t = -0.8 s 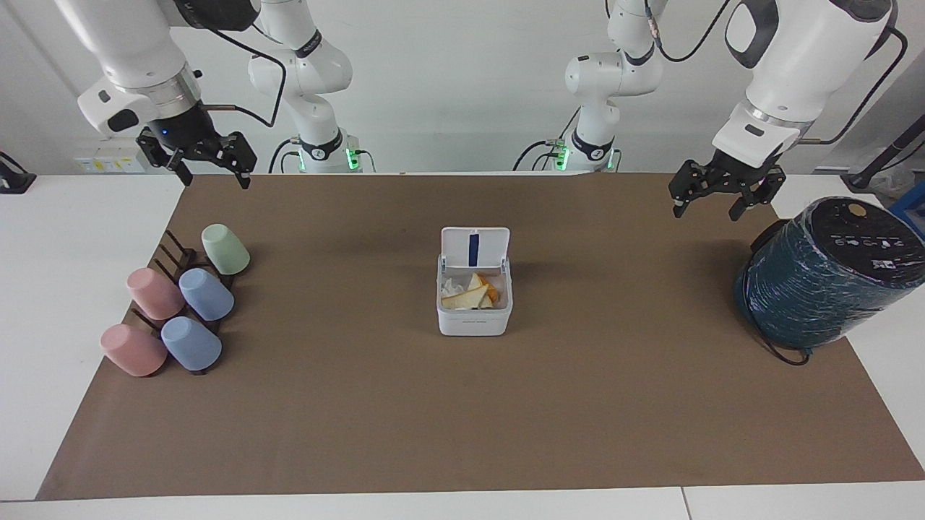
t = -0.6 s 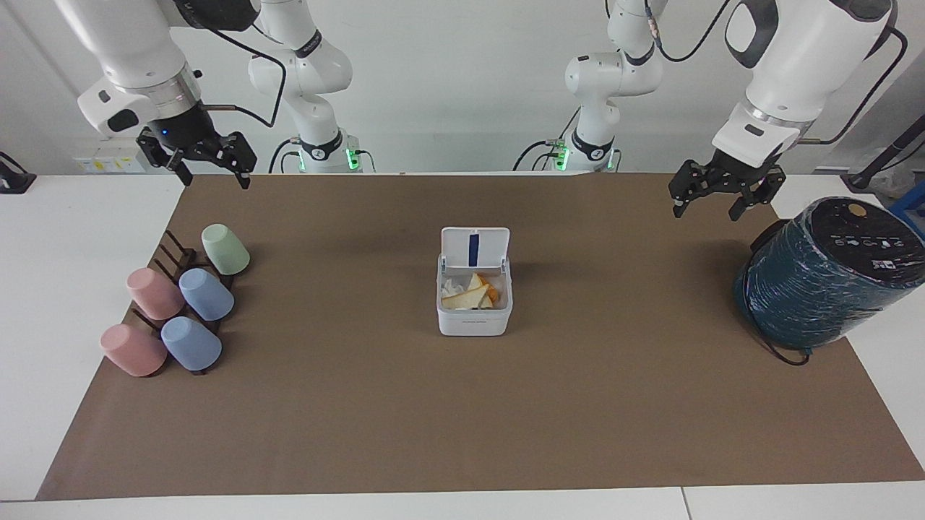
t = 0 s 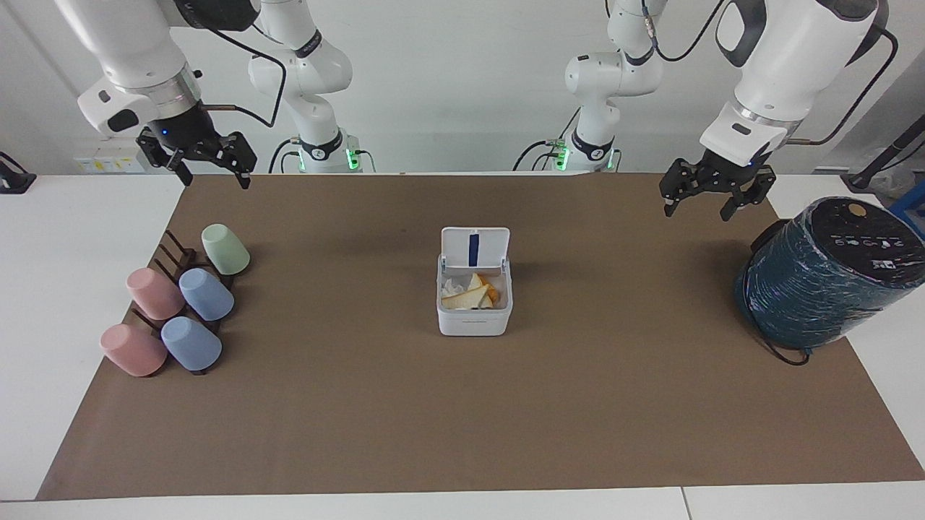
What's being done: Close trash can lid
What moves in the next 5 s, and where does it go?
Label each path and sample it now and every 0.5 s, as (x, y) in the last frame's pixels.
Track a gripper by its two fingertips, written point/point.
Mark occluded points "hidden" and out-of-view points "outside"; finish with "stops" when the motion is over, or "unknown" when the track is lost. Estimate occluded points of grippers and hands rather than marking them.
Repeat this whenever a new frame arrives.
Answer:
white trash can lid: (474, 248) (474, 248) (474, 248) (474, 248) (474, 249) (474, 253) (474, 258) (474, 265) (474, 276) stops
robot's left gripper: (671, 212)/(724, 216) (639, 208)/(691, 212) (579, 202)/(612, 202) (533, 204)/(534, 204) (498, 209)/(499, 209) (484, 227)/(484, 227) (481, 253)/(482, 253) (480, 270)/(481, 270) (475, 293)/(476, 293) stops

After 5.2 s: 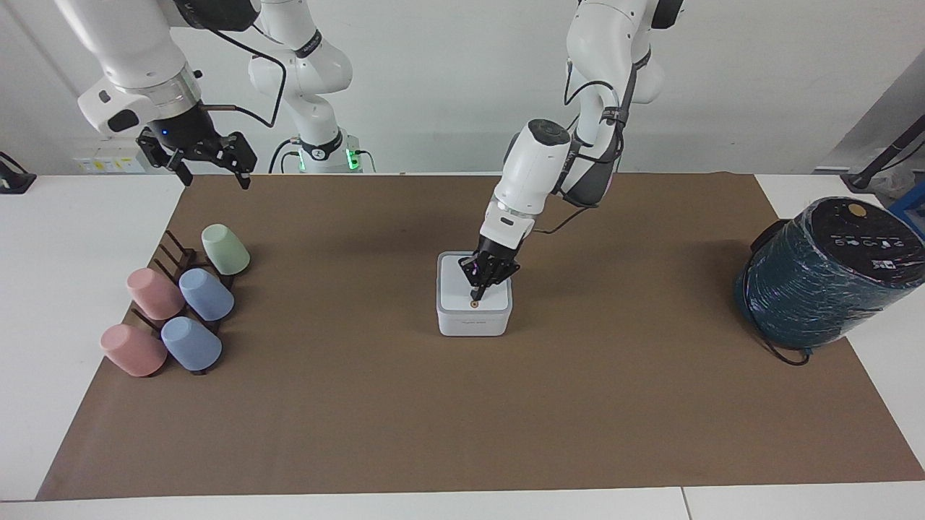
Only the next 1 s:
robot's left gripper: (475, 299)/(475, 299) (510, 271)/(511, 271) (645, 216)/(646, 216)

